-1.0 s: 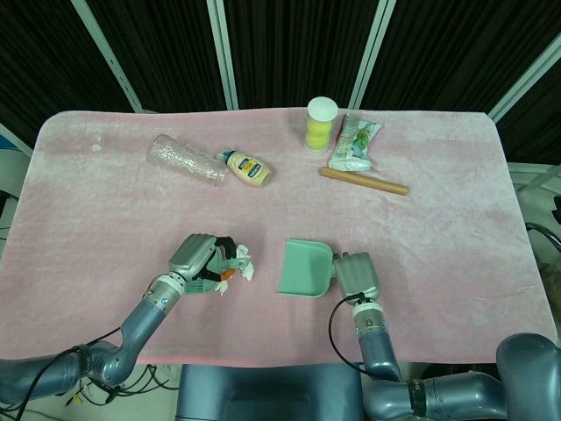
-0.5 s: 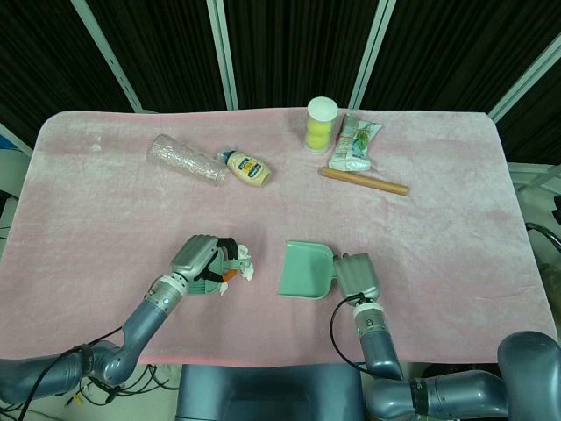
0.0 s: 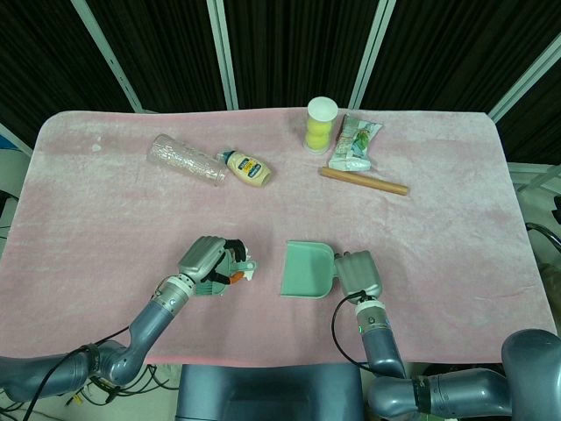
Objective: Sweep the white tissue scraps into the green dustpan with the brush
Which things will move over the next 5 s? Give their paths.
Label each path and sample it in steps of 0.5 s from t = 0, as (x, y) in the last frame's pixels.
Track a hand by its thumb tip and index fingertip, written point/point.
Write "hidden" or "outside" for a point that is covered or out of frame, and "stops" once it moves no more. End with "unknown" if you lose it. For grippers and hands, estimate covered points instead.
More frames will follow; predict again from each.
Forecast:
green hand brush: (219, 273) (228, 272) (256, 271) (289, 267) (277, 261) (246, 268) (245, 274) (272, 274) (305, 269) (314, 261) (276, 263)
white tissue scrap: (243, 254) hidden hidden hidden hidden hidden (262, 257) hidden hidden hidden (290, 252)
white tissue scrap: (223, 286) hidden hidden hidden (244, 289) (244, 289) (248, 290) (260, 290) hidden hidden (271, 288)
left robot hand: (244, 273)/(243, 261) (253, 272)/(253, 260) (282, 271)/(282, 258) (315, 265)/(313, 252) (304, 258)/(303, 245) (272, 266)/(272, 253) (271, 272)/(271, 259) (298, 272)/(299, 260) (330, 268)/(330, 256) (342, 261)/(340, 247) (301, 262)/(301, 249)

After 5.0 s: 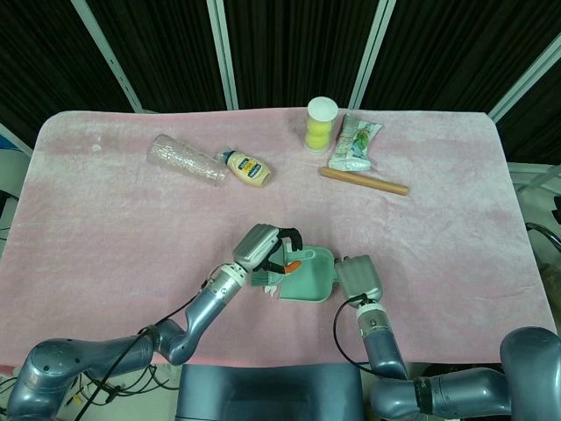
green hand brush: (276, 263) (278, 271) (301, 268) (316, 266) (324, 267) (305, 256) (264, 239) (193, 235) (162, 250) stops
green dustpan: (314, 275) (315, 275) (315, 275) (319, 275) (320, 276) (319, 275) (320, 276) (324, 278) (327, 280) (328, 281) (331, 283)
white tissue scrap: (290, 252) (291, 253) hidden hidden hidden hidden (304, 257) (308, 258) (311, 259) (313, 261) (313, 265)
white tissue scrap: hidden hidden hidden hidden hidden hidden (319, 259) (323, 262) (326, 264) stops
white tissue scrap: (271, 288) (272, 288) hidden hidden hidden (310, 277) (312, 278) (315, 281) (318, 282) (320, 283) (323, 287)
left robot hand: (301, 262)/(301, 249) (303, 270)/(302, 257) (326, 267)/(326, 254) (342, 266)/(342, 253) (350, 267)/(350, 255) (330, 258)/(332, 245) (291, 243)/(292, 231) (222, 242)/(224, 231) (192, 256)/(194, 242) (180, 262)/(193, 224) (177, 257)/(185, 216)
right robot hand: (340, 275)/(337, 261) (342, 275)/(338, 260) (342, 275)/(338, 260) (346, 275)/(342, 261) (347, 276)/(344, 262) (347, 275)/(344, 261) (348, 276)/(345, 263) (352, 281)/(349, 269) (355, 283)/(353, 271) (357, 284)/(354, 271) (360, 282)/(358, 264)

